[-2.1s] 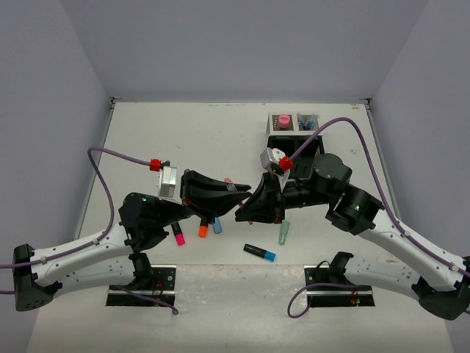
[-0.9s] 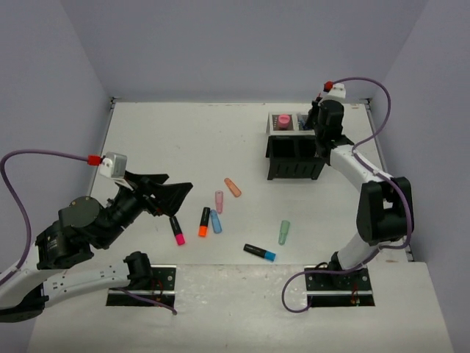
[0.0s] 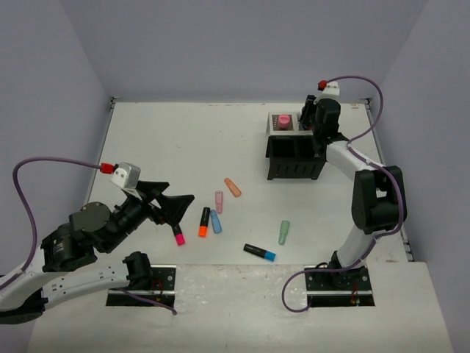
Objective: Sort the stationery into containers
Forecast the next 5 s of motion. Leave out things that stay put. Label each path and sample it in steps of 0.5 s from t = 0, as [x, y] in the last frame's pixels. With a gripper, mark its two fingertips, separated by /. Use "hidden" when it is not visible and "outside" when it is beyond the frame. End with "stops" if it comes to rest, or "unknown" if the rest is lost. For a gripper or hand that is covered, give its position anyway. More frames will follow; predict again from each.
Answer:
translucent green correction tape: [283, 232] [283, 232] [283, 232] [283, 232] [279, 221] [271, 186] [282, 143] hidden hidden hidden hidden
robot's left gripper: [170, 183]/[193, 195] [166, 189]/[197, 192] [157, 197]/[188, 198] [156, 197]/[186, 198] [159, 197]/[189, 199] [159, 197]/[189, 198] [164, 197]/[194, 200] [166, 198]/[195, 201] [162, 198]/[192, 200] [152, 198]/[182, 197] [154, 198]/[184, 197]
robot's right gripper: [304, 109]/[312, 110] [293, 115]/[312, 117] [271, 208]/[293, 209] [277, 225]/[290, 227] [275, 227]/[280, 227] [270, 167]/[275, 166] [287, 129]/[292, 130] [284, 131]/[292, 132] [268, 138]/[276, 137] [229, 181]/[239, 176] [227, 187]/[232, 184]

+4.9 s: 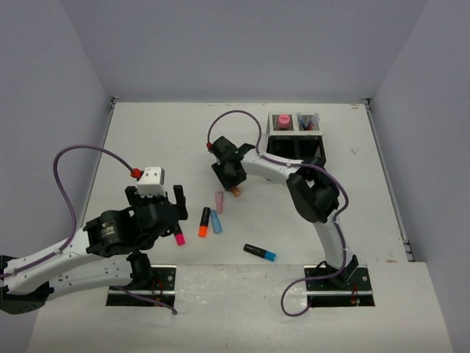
translucent orange correction tape: [233, 187] [233, 186] [277, 133] hidden hidden [277, 156] [277, 156] [277, 156] [277, 156] hidden hidden
robot's left gripper: [153, 198]/[183, 197] [155, 197]/[185, 197] [155, 197]/[185, 197] [156, 197]/[186, 197] [156, 197]/[186, 197] [144, 197]/[173, 194] [145, 197]/[174, 194] stops
robot's right gripper: [228, 189]/[235, 185] [228, 184]/[232, 182] [283, 119]/[289, 120] [283, 132]/[288, 133] [276, 137]/[289, 139] [215, 182]/[229, 179] [213, 198]/[224, 195] [217, 198]/[224, 197] [242, 171]/[246, 171] [287, 130]/[291, 131] [279, 132]/[290, 134]

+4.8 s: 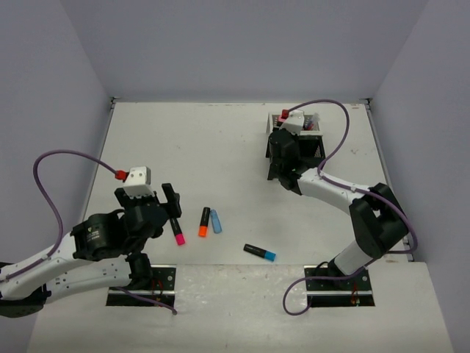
translucent blue correction tape: [216, 221] [216, 221] [216, 221] [216, 221] [221, 217] hidden hidden hidden hidden [281, 154] [281, 154]
robot's left gripper: [147, 197]/[177, 194] [146, 198]/[176, 194] [138, 199]/[166, 193] [139, 198]/[168, 193] [139, 198]/[167, 193] [139, 198]/[168, 192] [140, 198]/[169, 192] [142, 198]/[171, 192] [179, 206]/[204, 206] [198, 216]/[214, 218] [207, 212]/[211, 212]
robot's right gripper: [282, 131]/[287, 132] [266, 140]/[278, 140] [214, 209]/[222, 206] [210, 222]/[219, 219] [215, 214]/[220, 212] [268, 145]/[274, 146] [285, 131]/[291, 132] [280, 132]/[297, 137] [262, 155]/[280, 155] [259, 195]/[274, 192] [261, 199]/[273, 194]

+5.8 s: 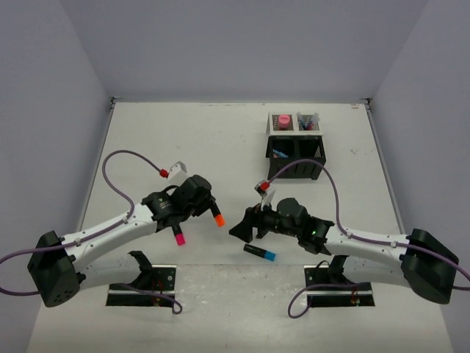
black highlighter with orange cap: [216, 212] [217, 207] [224, 198] [282, 161] [317, 143] [311, 146] hidden hidden hidden [312, 156] [312, 156]
black highlighter with pink cap: [177, 230] [177, 230] [177, 230] [177, 230] [177, 230] [177, 230] [177, 230] [178, 228] [183, 223] [187, 218] [193, 205]
robot's left gripper: [208, 202]/[212, 199] [209, 196]/[212, 192] [202, 199]/[213, 185] [165, 191]/[186, 174] [148, 206]/[171, 191] [149, 217]/[174, 204] [160, 228]/[181, 217] [169, 223]/[177, 219] [175, 218]/[179, 215] [181, 207]/[184, 203] [178, 202]/[180, 197]
robot's right gripper: [230, 230]/[241, 222] [214, 215]/[222, 211] [219, 206]/[221, 205] [308, 155]/[311, 155] [312, 156]/[315, 157] [304, 155]/[317, 157] [288, 153]/[306, 152] [278, 176]/[294, 172] [255, 201]/[270, 190] [201, 227]/[217, 220] [189, 216]/[191, 215]

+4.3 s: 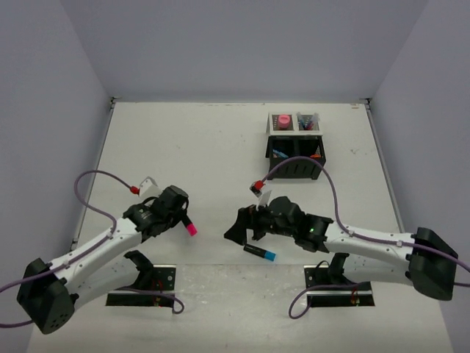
black highlighter with pink cap: [187, 222] [188, 212] [218, 185] [292, 148] [313, 144] [310, 152] [308, 157] hidden hidden [308, 157] [308, 157]
black highlighter with blue cap: [259, 252] [259, 252] [259, 252] [259, 252] [259, 252] [259, 252] [259, 252] [259, 252] [259, 253] [245, 245] [229, 222]
robot's left gripper: [178, 214]/[182, 210] [181, 201]/[184, 196] [174, 206]/[188, 188] [170, 190]/[194, 180] [170, 195]/[195, 187] [180, 201]/[204, 194] [215, 225]/[240, 225] [241, 245]/[262, 233] [248, 254]/[261, 246] [249, 249]/[254, 246] [222, 219]/[226, 214]
robot's right gripper: [225, 233]/[242, 224] [189, 216]/[192, 214] [198, 213]/[200, 212] [309, 142]/[312, 142] [307, 158]/[309, 158] [301, 154]/[319, 156] [307, 150]/[330, 153] [299, 151]/[324, 152] [296, 151]/[321, 150] [283, 162]/[303, 158] [250, 227]/[258, 218]

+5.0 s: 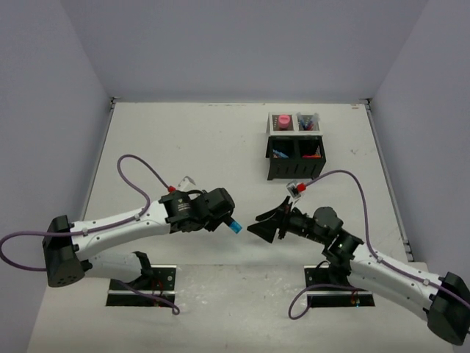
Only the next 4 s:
black highlighter with blue cap: [228, 221] [226, 218] [225, 215] [283, 174] [313, 149] [314, 146] [313, 152] stops
robot's left gripper: [222, 218]/[226, 214] [218, 214]/[221, 209] [213, 213]/[221, 203] [180, 187]/[203, 171] [148, 190]/[179, 184] [151, 191]/[182, 188] [152, 195]/[183, 192] [164, 186]/[192, 180] [127, 168]/[156, 158]
robot's right gripper: [248, 227]/[255, 218] [227, 224]/[231, 221] [226, 218]/[228, 216] [271, 180]/[274, 180] [318, 152]/[322, 153] [309, 155]/[313, 155] [305, 137]/[328, 139] [309, 164]/[339, 164] [350, 178]/[382, 188]

